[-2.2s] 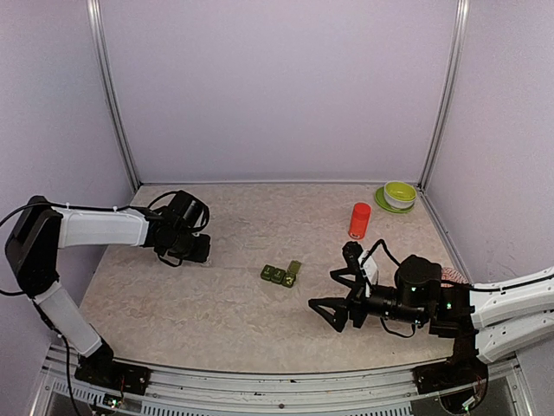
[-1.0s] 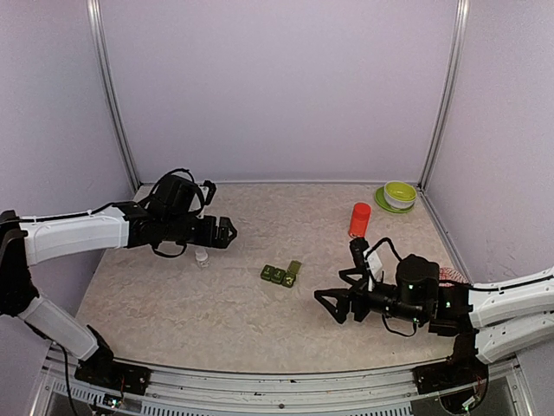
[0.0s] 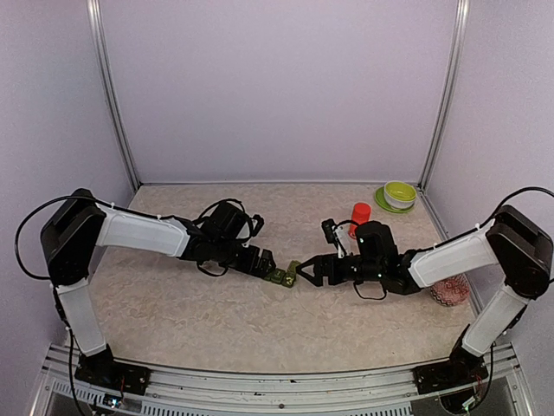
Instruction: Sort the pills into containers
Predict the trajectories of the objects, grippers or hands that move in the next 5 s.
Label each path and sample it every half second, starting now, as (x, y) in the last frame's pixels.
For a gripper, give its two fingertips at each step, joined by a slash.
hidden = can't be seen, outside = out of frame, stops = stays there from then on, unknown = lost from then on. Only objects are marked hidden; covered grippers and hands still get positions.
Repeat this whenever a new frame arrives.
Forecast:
robot's left gripper: (246, 260)/(274, 268) (247, 266)/(275, 275) (251, 264)/(276, 273) (255, 265)/(279, 273) (259, 266)/(277, 272) stops
robot's right gripper: (298, 269)/(317, 266) (294, 270)/(312, 270) (286, 262)/(302, 264) (287, 262)/(302, 265) (286, 262)/(300, 266) (287, 264)/(300, 267) (284, 263)/(295, 266) (287, 262)/(292, 263) (289, 269)/(290, 269) (290, 275)/(290, 275) (286, 275)/(286, 275)

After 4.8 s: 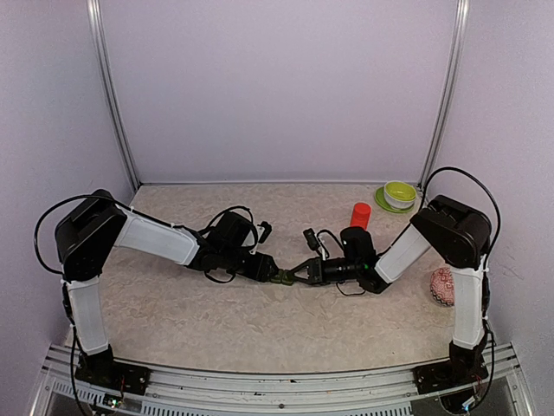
robot's left gripper: (260, 267)/(276, 272) (260, 267)/(276, 272) (259, 266)/(275, 271) (254, 267)/(274, 273) (247, 263)/(273, 271) (243, 260)/(269, 267) (243, 259)/(269, 265) (243, 259)/(269, 265) (247, 261)/(271, 264) (263, 268)/(276, 266) (268, 267)/(274, 263)
robot's right gripper: (288, 276)/(288, 276) (285, 277)/(285, 277) (286, 280)/(286, 280) (283, 263)/(286, 262) (286, 271)/(296, 267) (280, 287)/(292, 273) (278, 289)/(288, 273) (280, 288)/(286, 276) (283, 284)/(289, 272) stops

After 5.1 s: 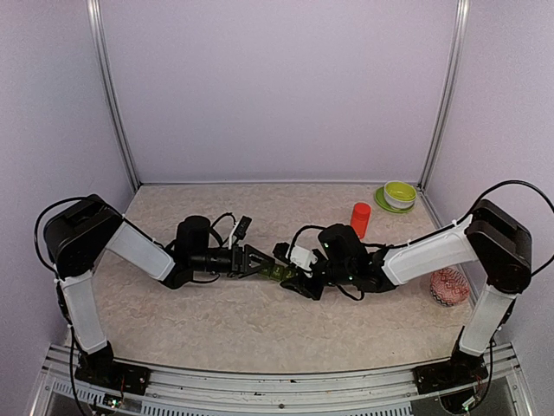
green pill organizer: (278, 272) (278, 272) (278, 272) (283, 269) (294, 267) (300, 266) (301, 264) (300, 265) (304, 266) (315, 269) (323, 277)
robot's left gripper: (268, 266)/(274, 263) (270, 266)/(272, 264) (269, 268)/(271, 266) (276, 263)/(277, 262) (288, 260)/(288, 260) (293, 256)/(294, 257) (293, 255)/(294, 255) (292, 255)/(294, 255) (271, 238)/(277, 252) (264, 266)/(270, 304) (255, 242)/(276, 280)
robot's right gripper: (283, 284)/(288, 271) (283, 284)/(289, 268) (281, 281)/(293, 256) (302, 274)/(315, 262) (306, 263)/(309, 258) (304, 265)/(305, 263) (302, 269)/(303, 268) (301, 270)/(301, 270) (304, 271)/(304, 271) (317, 271)/(316, 272) (325, 283)/(325, 284)

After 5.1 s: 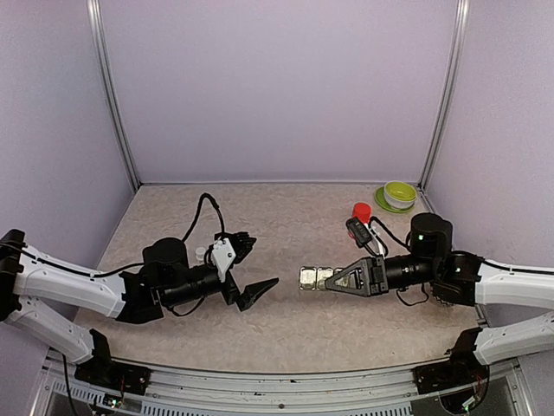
green pill organizer: (325, 279) (323, 292) (318, 295) (314, 297) (311, 302) (309, 305) (309, 308) stops
robot's left gripper: (256, 241)/(277, 281) (263, 269)/(278, 317) (280, 276)/(291, 321) (287, 281)/(295, 322) (293, 288)/(298, 322) (295, 296)/(298, 322) (292, 301)/(294, 325) stops
robot's right gripper: (326, 284)/(327, 285) (326, 297)/(326, 298) (320, 300)/(320, 302) (318, 303)/(317, 305) (314, 309)/(313, 311) (313, 312)/(312, 314) stops

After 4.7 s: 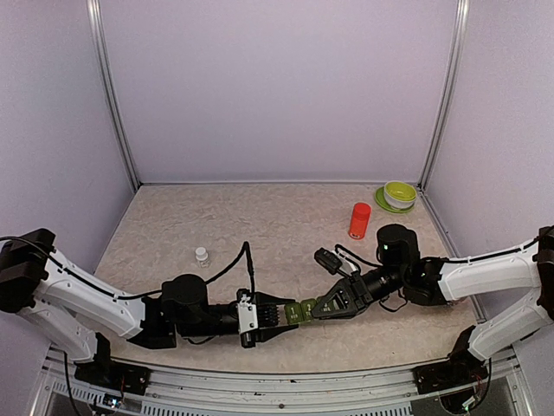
robot's left gripper: (294, 303)/(297, 324) (293, 303)/(297, 324) (293, 297)/(298, 323) (291, 293)/(295, 328) (291, 303)/(292, 329) (291, 305)/(292, 325) (290, 296)/(294, 326) (289, 289)/(295, 323) (287, 284)/(296, 317) (283, 268)/(295, 300) (279, 251)/(296, 280)

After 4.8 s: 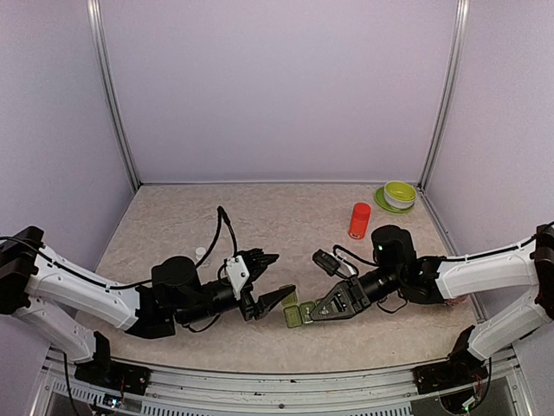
green pill organizer: (306, 310) (306, 311) (306, 311) (305, 306) (297, 300) (289, 295) (287, 292) (293, 290) (298, 289) stops
robot's left gripper: (278, 257)/(294, 287) (280, 256)/(297, 282) (281, 260)/(296, 287) (269, 245)/(288, 270) (236, 232)/(261, 253) (229, 244)/(254, 264) (225, 245)/(249, 264) (221, 244)/(245, 262) (221, 244)/(245, 262) (224, 248)/(249, 268) (228, 251)/(258, 275)
robot's right gripper: (312, 317)/(312, 318) (313, 319)/(312, 320) (311, 315)/(311, 317) (311, 311)/(311, 312) (306, 307)/(306, 309) (291, 297)/(293, 300) (290, 291)/(293, 294) (296, 293)/(303, 296) (308, 291)/(316, 293) (320, 294)/(330, 293) (327, 279)/(345, 272)

